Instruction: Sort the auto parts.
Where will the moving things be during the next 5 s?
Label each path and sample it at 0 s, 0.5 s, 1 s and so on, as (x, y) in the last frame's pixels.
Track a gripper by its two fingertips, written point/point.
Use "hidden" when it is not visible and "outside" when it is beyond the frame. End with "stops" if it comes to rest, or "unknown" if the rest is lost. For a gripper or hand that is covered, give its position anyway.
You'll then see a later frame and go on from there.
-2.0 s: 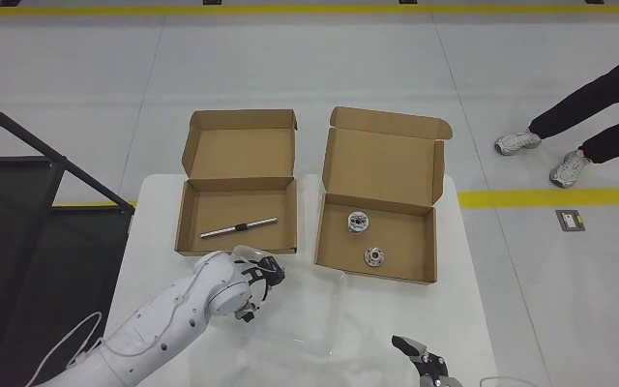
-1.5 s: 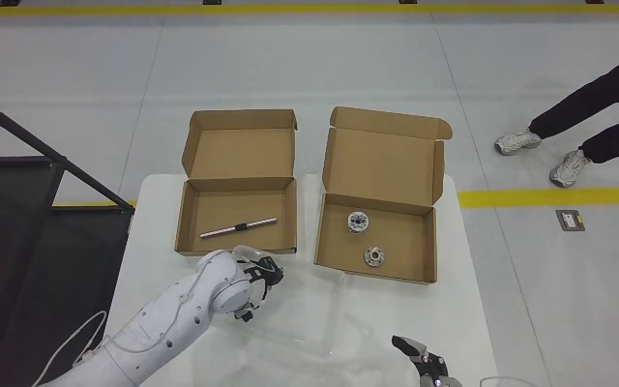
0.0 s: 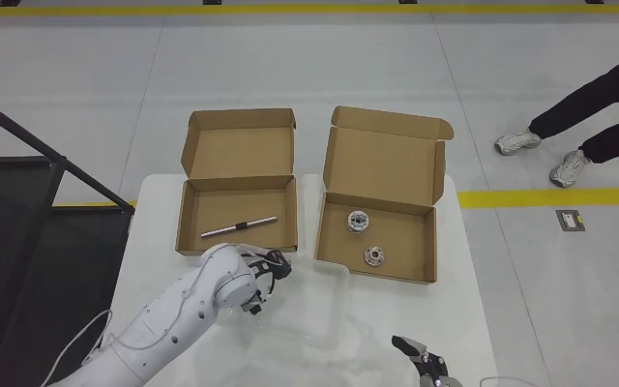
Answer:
small silver screw: hidden hidden (272, 270) (256, 260) (238, 245) (233, 223) (231, 200) hidden hidden hidden hidden
robot's left gripper: (254, 302)/(255, 303) (269, 284)/(269, 285) (268, 272)/(269, 273) (267, 269)/(267, 270) (234, 236)/(234, 237) (230, 216)/(231, 216) (231, 202)/(232, 202) (228, 202)/(228, 203) (225, 204)/(228, 208) (224, 200)/(233, 213) (237, 191)/(249, 211)

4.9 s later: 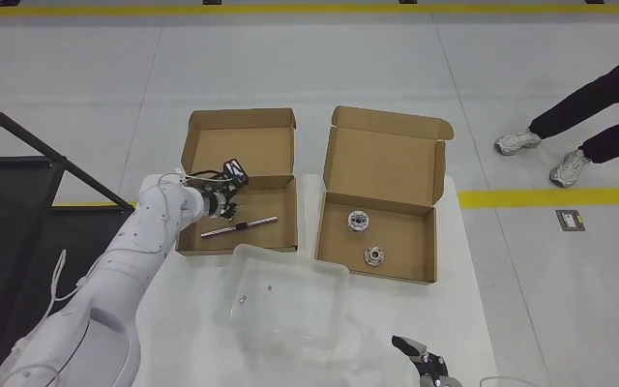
robot's left gripper: (233, 190)/(245, 208) (240, 191)/(253, 220) (250, 221)/(255, 272) (244, 261)/(249, 326) (244, 259)/(259, 320) (242, 275)/(266, 333) (239, 276)/(268, 331) (239, 280)/(274, 327) (239, 280)/(274, 326) (242, 284)/(270, 317) (240, 289)/(263, 314)

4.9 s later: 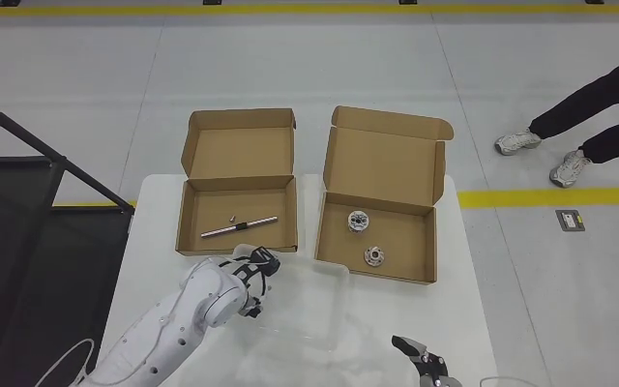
robot's left gripper: (240, 288)/(264, 314) (239, 291)/(262, 313) (237, 292)/(256, 310) (239, 295)/(256, 311) (238, 299)/(254, 313) (237, 301)/(249, 311) (239, 303)/(245, 308) (250, 298)/(251, 299) (252, 288)/(253, 289) (245, 267)/(245, 268) (240, 265)/(240, 266)

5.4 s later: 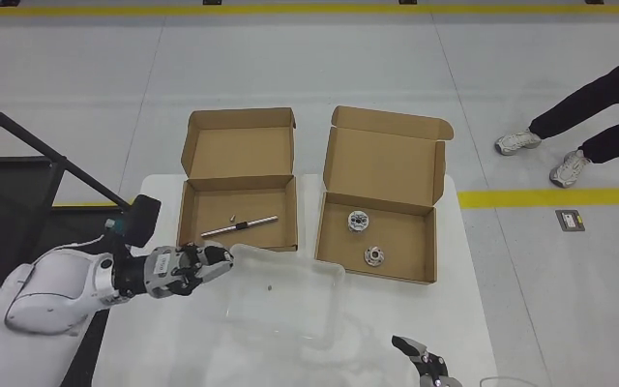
small silver screw: (230, 257) (217, 240) (209, 224) (211, 207) (214, 207) (219, 210) hidden hidden hidden hidden (221, 221)
robot's left gripper: (234, 259)/(234, 260) (211, 239)/(212, 240) (212, 232)/(213, 233) (211, 209)/(212, 210) (214, 206)/(214, 206) (219, 212)/(220, 213) (220, 216)/(220, 216) (219, 221)/(221, 221) (219, 219)/(224, 220) (216, 217)/(228, 219) (223, 195)/(235, 197)

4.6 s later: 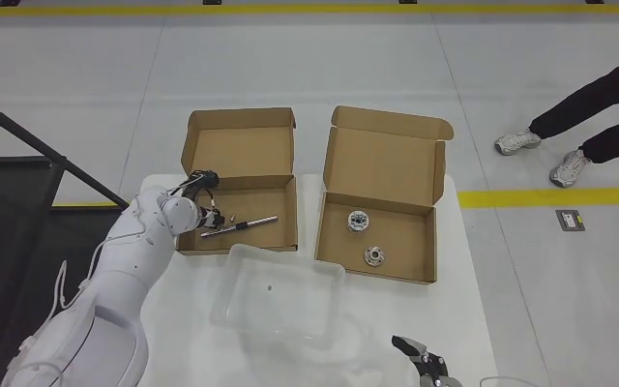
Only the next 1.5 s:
robot's left gripper: (216, 217)/(228, 219) (226, 191)/(237, 193) (235, 189)/(249, 192) (229, 215)/(249, 219)

